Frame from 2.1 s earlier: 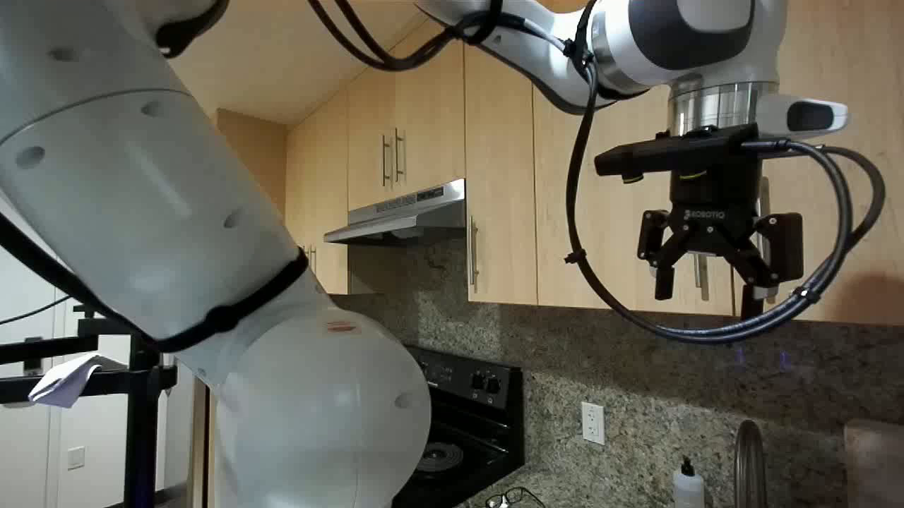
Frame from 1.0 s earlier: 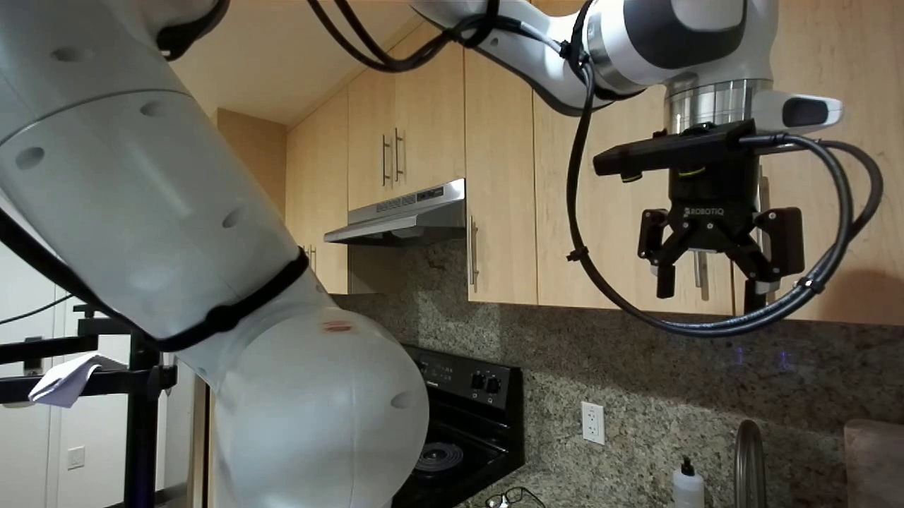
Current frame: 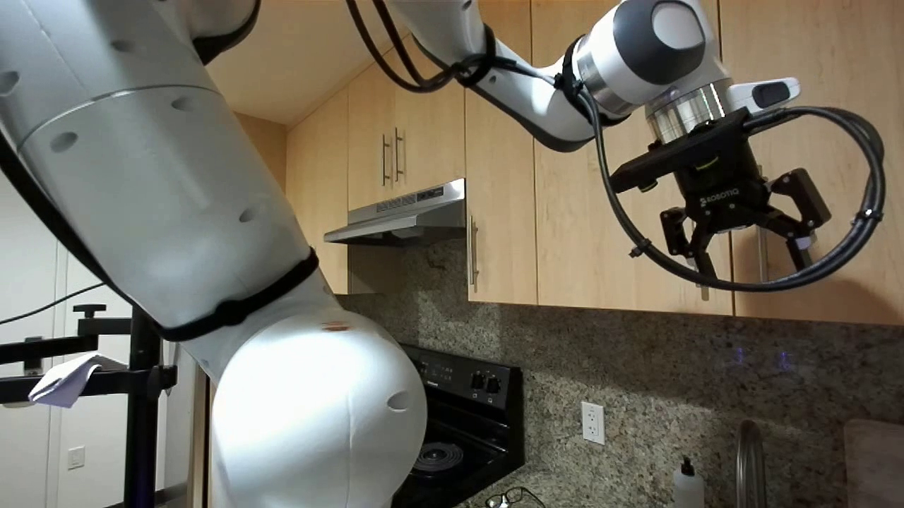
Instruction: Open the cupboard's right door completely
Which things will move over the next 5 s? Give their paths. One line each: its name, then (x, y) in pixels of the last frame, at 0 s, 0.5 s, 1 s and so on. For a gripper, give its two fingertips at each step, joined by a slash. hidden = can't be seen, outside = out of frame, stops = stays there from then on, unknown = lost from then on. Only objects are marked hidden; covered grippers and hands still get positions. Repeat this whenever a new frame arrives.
gripper: (803, 273)/(716, 284) (777, 242)/(715, 248) (796, 227)/(743, 225) (795, 219)/(749, 219) (793, 225)/(751, 229) (810, 227)/(766, 235) (819, 224)/(776, 235) (818, 225)/(777, 235) (816, 228)/(777, 235) stops

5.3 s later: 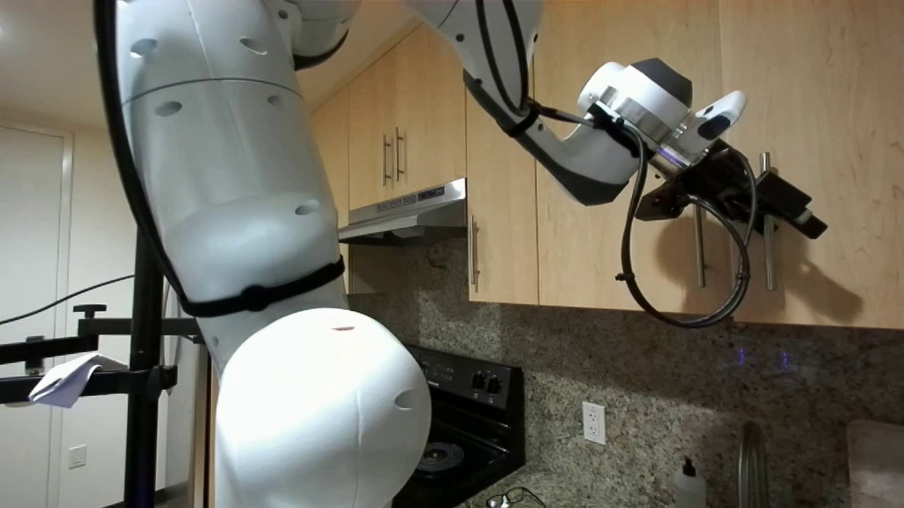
light wooden cupboard door with metal handle: (815, 161) (817, 163) (819, 165) (824, 167) (830, 170) (852, 171) (897, 144) (890, 167) stops
gripper: (818, 232)/(776, 232) (836, 228)/(782, 230) (864, 219)/(791, 228) (900, 212)/(808, 225) outside/(825, 221) outside/(892, 210) outside outside outside outside/(761, 257) (728, 203)/(641, 223)

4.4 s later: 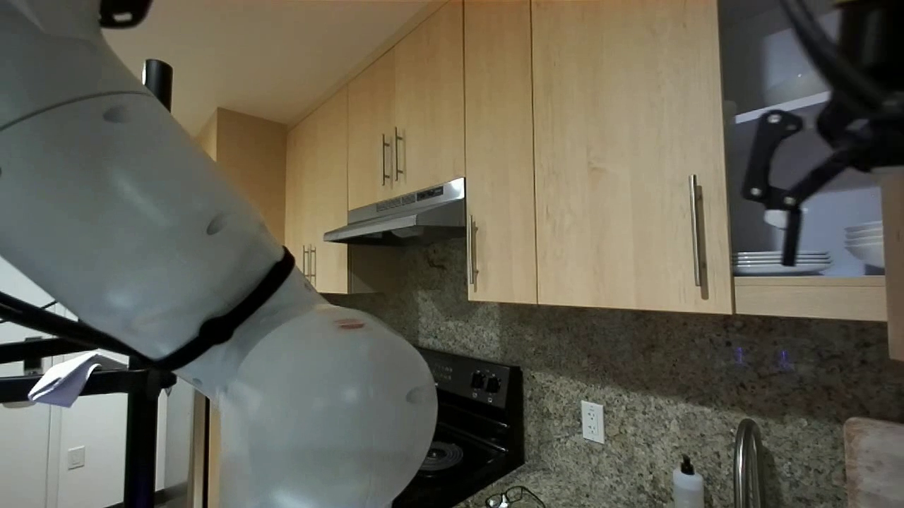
gripper: outside/(803, 270) (753, 211)/(654, 227) (717, 188)/(645, 212) (827, 176)/(753, 206) (903, 150)/(834, 194) outside/(885, 184) outside outside outside outside (892, 274)/(779, 268)

